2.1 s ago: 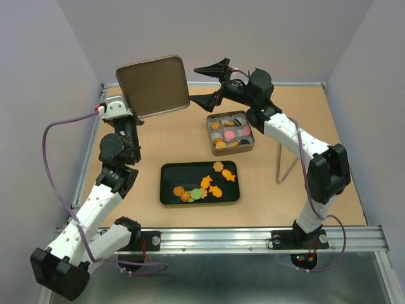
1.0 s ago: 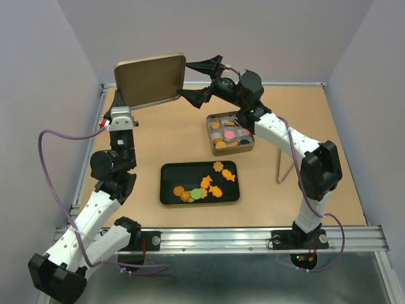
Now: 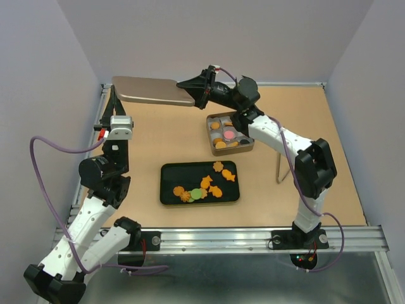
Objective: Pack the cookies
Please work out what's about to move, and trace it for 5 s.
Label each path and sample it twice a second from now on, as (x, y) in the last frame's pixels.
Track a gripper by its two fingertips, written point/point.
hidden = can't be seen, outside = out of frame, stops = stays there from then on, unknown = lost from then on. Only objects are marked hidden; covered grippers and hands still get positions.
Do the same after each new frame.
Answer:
square metal tin lid: (153, 91) (156, 83) (191, 61) (218, 89) (242, 114) (240, 122) (238, 127) stops
robot's left gripper: (118, 85)/(118, 85) (122, 87)/(135, 90) (124, 91)/(143, 96) (159, 67)/(183, 75) (190, 118)/(206, 118) (195, 134)/(210, 132) (200, 139)/(214, 136) (203, 136)/(216, 133) stops
robot's right gripper: (175, 85)/(174, 91) (177, 77)/(176, 78) (213, 55)/(212, 57) (258, 91)/(258, 92) (254, 103)/(254, 104) (250, 113)/(250, 114) (249, 118)/(249, 119) (248, 118)/(249, 123) (249, 122)/(251, 128) (255, 127)/(259, 132) (251, 118)/(255, 122)

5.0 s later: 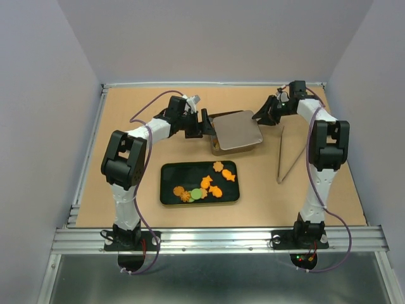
square metal tin lid: (237, 130) (231, 130) (230, 129) (229, 127) (226, 130) (223, 134) (222, 136) (223, 137) (225, 140) stops
square cookie tin: (230, 133) (229, 134) (229, 134) (229, 134) (226, 136) (223, 139) (222, 141) (223, 142) (225, 144) stops
robot's left gripper: (203, 136)/(216, 133) (203, 136)/(216, 134) (203, 139)/(216, 136) (203, 136)/(215, 134) (203, 137)/(214, 135) (202, 140)/(210, 138) (200, 143)/(211, 142) (201, 144)/(208, 143) (203, 147)/(212, 147) (203, 147)/(209, 147) (186, 140)/(200, 140)
robot's right gripper: (251, 118)/(255, 122) (244, 121)/(247, 125) (245, 122)/(247, 125) (242, 117)/(244, 121) (240, 124)/(243, 127) (238, 128)/(241, 131) (237, 129)/(240, 132) (235, 130)/(240, 135) (239, 136)/(243, 139) (241, 136)/(245, 139) (239, 125)/(249, 132)

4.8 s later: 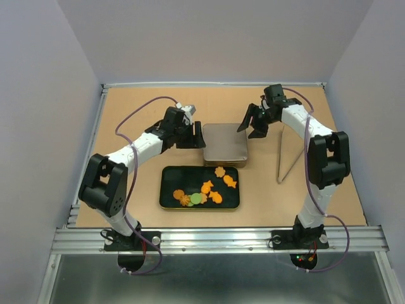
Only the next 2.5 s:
robot's left gripper: (193, 145)/(205, 145) (161, 121)/(178, 119) (131, 145)/(151, 142) (127, 137)/(148, 134) (121, 140)/(141, 137) (121, 139)/(142, 136)
robot's right gripper: (237, 131)/(247, 137) (248, 110)/(260, 116) (259, 124)/(275, 129) (263, 120)/(279, 127) (264, 122)/(282, 130) (277, 120)/(299, 128)

